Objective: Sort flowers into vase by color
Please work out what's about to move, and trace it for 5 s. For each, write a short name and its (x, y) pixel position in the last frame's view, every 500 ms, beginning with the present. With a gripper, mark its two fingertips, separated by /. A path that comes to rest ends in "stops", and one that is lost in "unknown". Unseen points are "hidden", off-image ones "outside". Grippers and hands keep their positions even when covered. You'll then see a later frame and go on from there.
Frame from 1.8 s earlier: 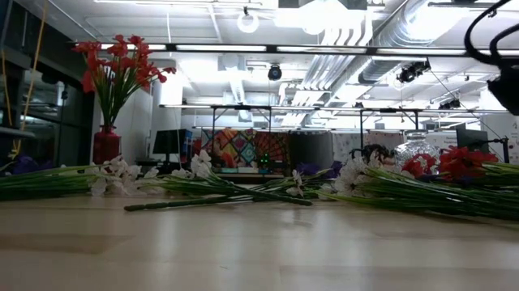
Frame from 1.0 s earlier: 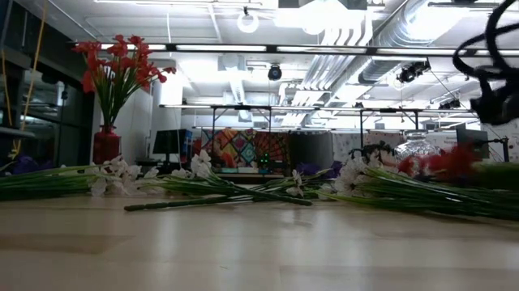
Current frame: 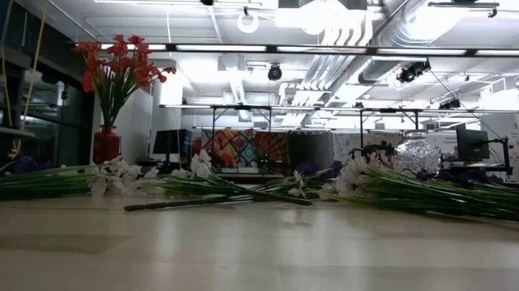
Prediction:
red flower bunch: hidden hidden hidden hidden hidden (221, 3) (144, 6) (152, 11) (169, 37) (172, 50) (172, 59)
robot's left gripper: outside outside outside outside outside outside (149, 17)/(149, 17) (153, 35)/(153, 35) (160, 67)/(160, 67) (164, 82)/(164, 82) (156, 93)/(156, 93)
robot's right gripper: outside outside outside outside outside outside outside outside outside/(296, 16) (270, 6)/(280, 31) (270, 10)/(281, 34)

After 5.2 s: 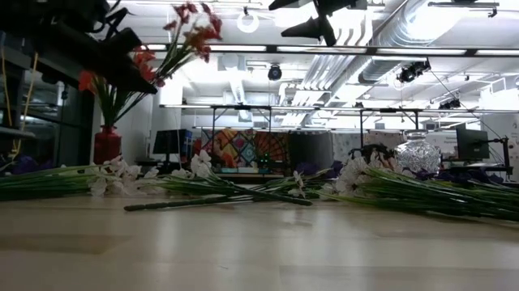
red flower bunch: (171, 61) (164, 50) (157, 49) (154, 49) (151, 51) (152, 51) (152, 54) (150, 54) (149, 54) (147, 56) (134, 54)
red flower bunch: (117, 86) (117, 85) (112, 86) (111, 86) (110, 86) (112, 86) (111, 86) (110, 86) (108, 86) (106, 86) (102, 87)
red glass vase: (107, 152) (107, 152) (104, 152) (103, 152) (103, 152) (103, 152) (102, 152) (102, 152) (101, 152) (98, 152) (96, 152)
robot's left gripper: (155, 92)/(155, 92) (156, 75)/(156, 75) (148, 74)/(148, 74) (146, 79)/(146, 79) (144, 78)/(144, 78) (145, 74)/(145, 74) (144, 81)/(144, 81) (142, 76)/(142, 76) (142, 82)/(142, 82) (141, 84)/(141, 84) (132, 81)/(132, 81)

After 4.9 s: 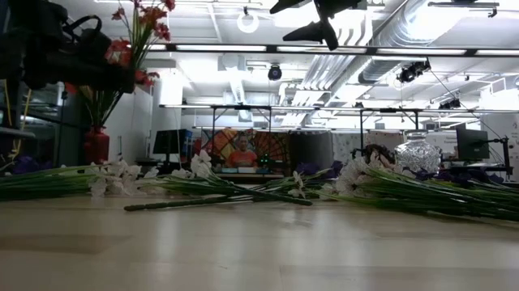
red flower bunch: (136, 53) (126, 54) (116, 56) (114, 63) (117, 70) (124, 67) (125, 62) (126, 58) (129, 54) (132, 51) (128, 53)
red flower bunch: (103, 86) (100, 87) (96, 88) (90, 92) (76, 100) (85, 99) (97, 95) (109, 91) stops
red glass vase: (96, 152) (94, 152) (92, 152) (94, 152) (99, 152) (108, 152) stops
robot's left gripper: (134, 81)/(134, 81) (119, 79)/(119, 79) (117, 87)/(117, 87) (117, 98)/(117, 98) (120, 106)/(120, 106) (129, 104)/(129, 104) (132, 103)/(139, 103) (134, 81)/(148, 79) (142, 34)/(156, 33) (146, 52)/(159, 52) (139, 65)/(153, 65)

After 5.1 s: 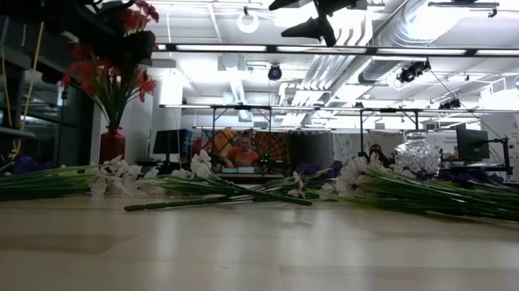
red flower bunch: (127, 54) (126, 54) (125, 54) (123, 52) (118, 51) (116, 51) (123, 49) (126, 48) (129, 49) (135, 53) (135, 53)
robot's left gripper: (136, 64)/(151, 64) (128, 61)/(143, 61) (124, 52)/(138, 50) (119, 58)/(132, 53) (109, 40)/(123, 35) (97, 44)/(111, 40) (93, 29)/(108, 24) outside outside outside outside
robot's right gripper: (270, 10)/(281, 34) (270, 10)/(281, 34) (270, 10)/(281, 34) (270, 10)/(281, 34) (270, 10)/(281, 34) (270, 10)/(281, 34) (270, 10)/(281, 34) outside/(274, 26) (183, 36)/(191, 53) (135, 64)/(145, 75) (128, 104)/(145, 115)

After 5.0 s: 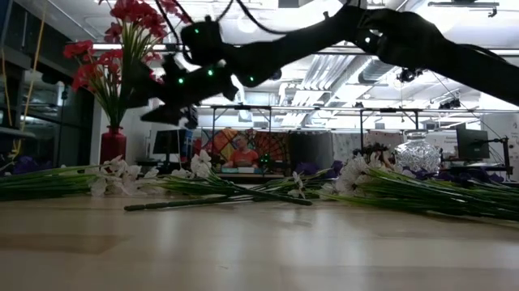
red flower bunch: (135, 53) (135, 53) (135, 53) (135, 53) (135, 53) (135, 53) (144, 56) (156, 60) (172, 65) (165, 61) (146, 53)
red flower bunch: (114, 86) (114, 86) (114, 86) (114, 86) (114, 86) (114, 86) (115, 86) (120, 86) (134, 88) (122, 87) (130, 87)
red glass vase: (113, 152) (113, 152) (113, 152) (113, 152) (113, 152) (113, 152) (113, 152) (115, 151) (122, 149) (122, 153) (131, 153)
robot's left gripper: outside outside outside outside (63, 113)/(63, 113) (81, 134)/(81, 134) (87, 141)/(87, 141) (95, 148)/(95, 148) (107, 151)/(107, 151) (104, 174)/(104, 174) (116, 167)/(116, 167)
robot's right gripper: (128, 104)/(145, 115) (130, 98)/(142, 105) (128, 100)/(139, 105) (152, 98)/(159, 102) (202, 74)/(202, 74) (231, 55)/(231, 55) (231, 55)/(231, 55) (230, 54)/(230, 54) (229, 54)/(229, 54) (222, 47)/(222, 47) (220, 44)/(220, 44)

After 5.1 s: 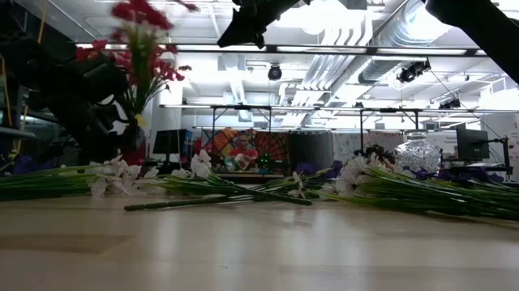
red flower bunch: (141, 50) (112, 50) (113, 50) (119, 51) (132, 50) (144, 50) (154, 50) (164, 50) (163, 50) (158, 50) (155, 50)
red flower bunch: (132, 86) (143, 85) (148, 84) (151, 85) (158, 86) (165, 87) (168, 87) stops
red glass vase: (134, 153) (138, 152) (142, 152) (145, 152) (152, 152) (158, 153) (161, 153) stops
robot's left gripper: (117, 167)/(117, 167) (122, 168)/(122, 168) (130, 163)/(130, 163) (130, 162)/(130, 162) (141, 151)/(141, 151) (144, 154)/(144, 154) (148, 157)/(149, 157) (127, 155)/(139, 151) (129, 135)/(140, 124) (124, 117)/(133, 103) (124, 108)/(132, 93)
robot's right gripper: (219, 44)/(219, 44) (220, 45)/(220, 45) (223, 48)/(223, 48) (230, 54)/(230, 54) (234, 57)/(234, 57) (234, 57)/(234, 57) (234, 56)/(234, 56) (234, 56)/(234, 56) (257, 88)/(259, 92) (176, 98)/(191, 117) (192, 75)/(207, 88)

